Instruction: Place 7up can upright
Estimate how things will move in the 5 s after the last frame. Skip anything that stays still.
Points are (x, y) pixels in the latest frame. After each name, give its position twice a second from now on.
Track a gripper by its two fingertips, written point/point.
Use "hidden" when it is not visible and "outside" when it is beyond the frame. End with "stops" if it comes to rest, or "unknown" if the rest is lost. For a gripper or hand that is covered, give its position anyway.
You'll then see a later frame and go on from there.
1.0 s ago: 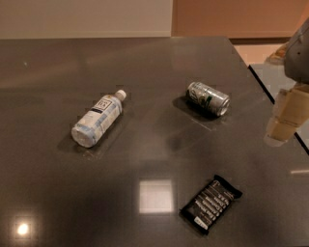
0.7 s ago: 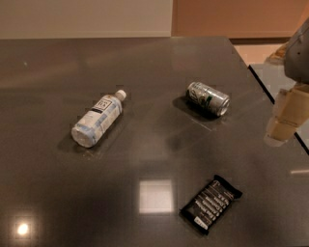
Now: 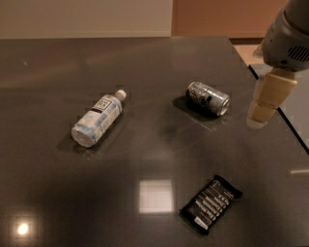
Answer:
silver and green 7up can: (208, 99) (208, 99) (208, 99) (208, 99) (208, 99) (208, 99) (208, 99) (208, 99) (208, 100) (206, 95) (203, 89)
robot gripper with tan fingers: (255, 124)/(255, 55) (237, 112)/(247, 52) (220, 103)/(237, 53) (204, 100)/(227, 60) (192, 101)/(221, 69) (188, 104)/(219, 75) (183, 108)/(216, 81) (188, 107)/(214, 85) (194, 103)/(210, 89) (192, 99)/(208, 85) (189, 95)/(203, 81)

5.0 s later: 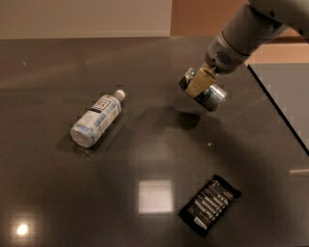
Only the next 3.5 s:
silver and green 7up can: (203, 89) (199, 91) (198, 92) (197, 97) (198, 102) (198, 104) (199, 106) (199, 107)
robot gripper with tan fingers: (189, 95)/(203, 81) (187, 94)/(198, 79) (186, 96)/(196, 79) (187, 99)/(197, 83) (190, 105)/(200, 88) (190, 108)/(200, 91) (191, 110)/(201, 93) (192, 111)/(202, 95)

